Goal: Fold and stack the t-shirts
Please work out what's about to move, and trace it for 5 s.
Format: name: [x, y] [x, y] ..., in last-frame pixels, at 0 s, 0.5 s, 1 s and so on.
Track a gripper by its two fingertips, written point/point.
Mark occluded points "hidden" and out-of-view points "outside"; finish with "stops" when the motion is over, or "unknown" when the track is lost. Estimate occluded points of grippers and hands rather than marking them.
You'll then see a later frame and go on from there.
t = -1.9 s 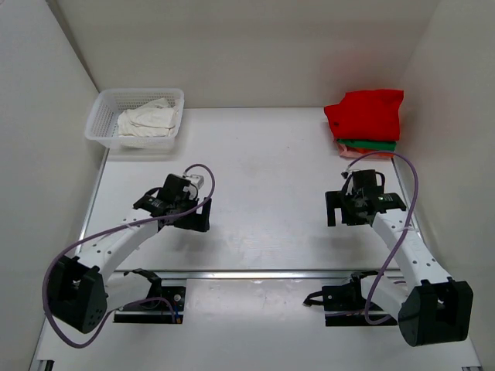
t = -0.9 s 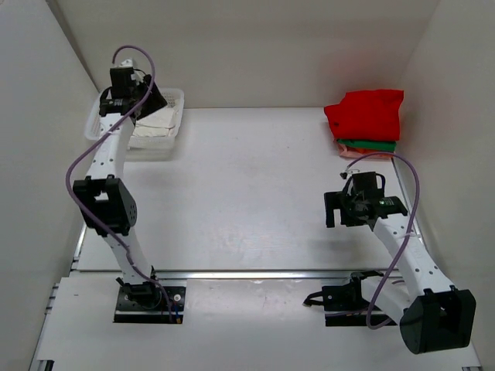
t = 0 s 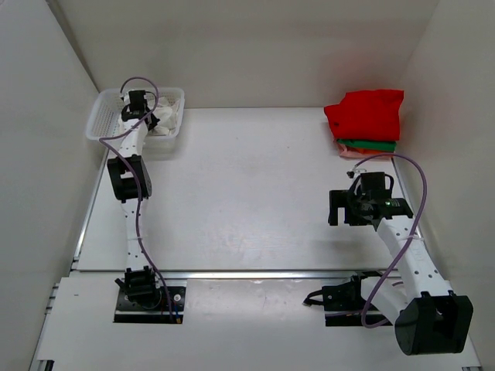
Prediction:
white t-shirt: [148, 118] [151, 109] [213, 114] [250, 222] [252, 228] [252, 228] [252, 228] [252, 227] [248, 226] [245, 225] [234, 219]
robot's left gripper: [153, 126]/[153, 126] [148, 81]/[148, 81] [185, 78]/[185, 78] [197, 199]/[207, 192] [203, 219]/[216, 214] [202, 226]/[218, 222] [204, 230]/[218, 226] [214, 220]/[214, 220] [207, 188]/[207, 188] [206, 185]/[206, 185] [202, 180]/[202, 180]
robot's right gripper: [329, 221]/[358, 220] [328, 221]/[357, 219] [334, 214]/[364, 214] [322, 219]/[350, 214] [301, 217]/[327, 218] [290, 227]/[313, 229] [290, 226]/[313, 229] [291, 225]/[312, 229] [292, 239]/[306, 241] [288, 272]/[292, 272] [289, 243]/[291, 243]

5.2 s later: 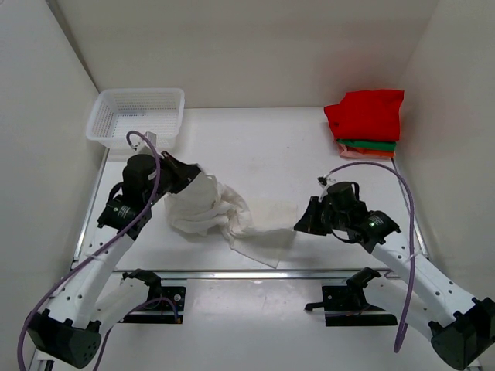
white t-shirt: [228, 215] [236, 188] [230, 168] [214, 182] [258, 198] [261, 194] [260, 177] [260, 174] stops
robot's left gripper: [199, 168]/[199, 168] [169, 105]/[169, 105] [130, 91]/[130, 91] [105, 53]/[105, 53] [197, 88]/[197, 88] [226, 106]/[226, 106] [217, 93]/[217, 93] [208, 97]/[208, 97] [210, 88]/[210, 88] [200, 84]/[212, 79] [191, 159]/[207, 154]
robot's right gripper: [295, 227]/[296, 228] [352, 144]/[354, 144] [399, 118]/[401, 117] [416, 110]/[418, 109] [367, 118]/[369, 118] [339, 131]/[340, 132] [335, 109]/[336, 109] [340, 113]/[342, 114] [338, 110]/[339, 111] [334, 97]/[348, 99] [343, 139]/[363, 144]

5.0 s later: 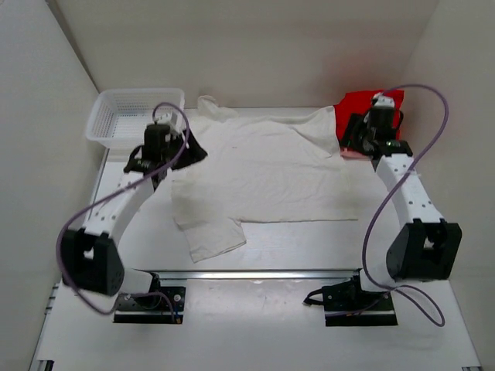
white t-shirt: [258, 172] [258, 172] [258, 172] [258, 172] [261, 172] [264, 176] [265, 179] [264, 173] [262, 165] stops
robot's left gripper: [192, 159]/[207, 154] [192, 232]/[209, 228] [189, 256]/[207, 254] [204, 253]/[204, 253] [206, 232]/[206, 232] [197, 223]/[197, 223] [198, 229]/[198, 229] [195, 207]/[195, 207] [203, 154]/[203, 154] [205, 145]/[207, 145] [186, 164]/[198, 159]
robot's right gripper: [343, 139]/[363, 144] [342, 204]/[361, 212] [340, 210]/[359, 218] [339, 211]/[356, 219] [347, 215]/[349, 216] [357, 219]/[359, 220] [356, 222]/[358, 223] [356, 214]/[358, 215] [356, 191]/[358, 192] [351, 176]/[356, 178] [353, 185]/[362, 189]

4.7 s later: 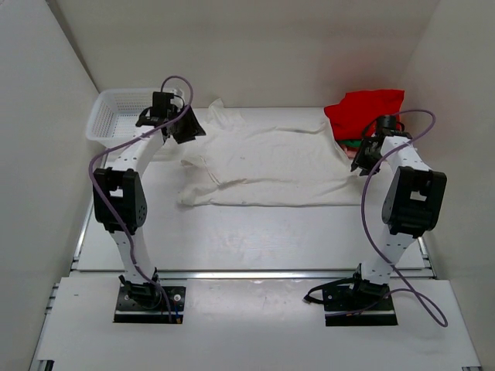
white t-shirt: [261, 162] [261, 162] [261, 162] [261, 162] [260, 166] [259, 179] [259, 188] [261, 194] [261, 198] [260, 200] [258, 203]
robot's left gripper: [195, 137]/[205, 133] [183, 206]/[197, 203] [169, 208]/[182, 200] [181, 203]/[184, 201] [175, 202]/[175, 202] [166, 215]/[166, 215] [162, 211]/[162, 211] [148, 201]/[163, 195] [181, 169]/[195, 165] [186, 196]/[198, 193] [175, 203]/[187, 199]
robot's right gripper: [353, 170]/[361, 174] [353, 191]/[362, 195] [352, 192]/[362, 196] [350, 195]/[359, 199] [347, 200]/[349, 200] [352, 219]/[354, 220] [359, 228]/[361, 228] [362, 227]/[367, 229] [354, 184]/[363, 187] [324, 198]/[332, 201] [314, 207]/[322, 210]

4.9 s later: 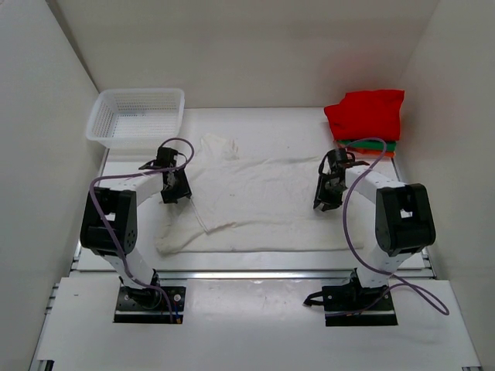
white t-shirt: [258, 202] [258, 203] [257, 204] [257, 204] [257, 204] [257, 204] [257, 207] [258, 212] [258, 217] [258, 220] [258, 222]
robot's left gripper: [176, 201]/[188, 197] [176, 162]/[191, 156] [195, 132]/[208, 127] [197, 138]/[212, 134] [198, 143]/[213, 138] [212, 144]/[212, 144] [208, 152]/[208, 152] [194, 167]/[194, 167] [188, 185]/[188, 185] [184, 197]/[184, 197] [182, 209]/[182, 209]
robot's right gripper: [314, 207]/[322, 209] [313, 178]/[333, 183] [321, 156]/[340, 164] [327, 147]/[346, 155] [323, 148]/[341, 154] [327, 157]/[328, 158] [328, 154]/[330, 154] [330, 163]/[331, 164] [335, 179]/[337, 179] [337, 192]/[339, 192] [343, 200]/[345, 201]

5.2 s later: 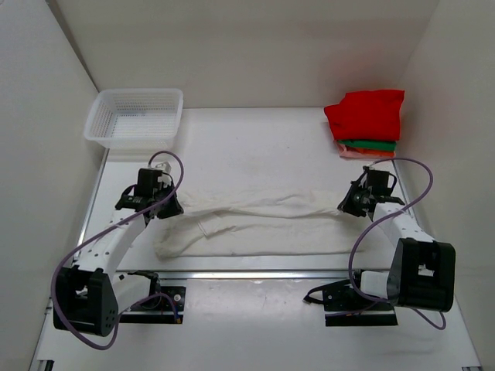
white t-shirt: [258, 223] [258, 223] [258, 224] [258, 224] [267, 216] [266, 205] [249, 198] [237, 193] stops
robot's left gripper: [182, 210]/[182, 210] [184, 213]/[184, 213] [183, 227]/[183, 227] [181, 204]/[190, 202] [206, 220]/[215, 218] [231, 163]/[239, 162] [236, 147]/[243, 145] [220, 136]/[226, 133] [222, 134]/[229, 130] [222, 134]/[229, 130] [222, 130]/[231, 124]
robot's right gripper: [340, 207]/[342, 207] [341, 213]/[343, 213] [342, 215]/[346, 217] [350, 196]/[357, 199] [327, 210]/[334, 212] [295, 234]/[301, 235] [240, 227]/[249, 227] [235, 242]/[247, 238] [254, 232]/[262, 229] [273, 250]/[274, 249] [283, 246]/[286, 245]

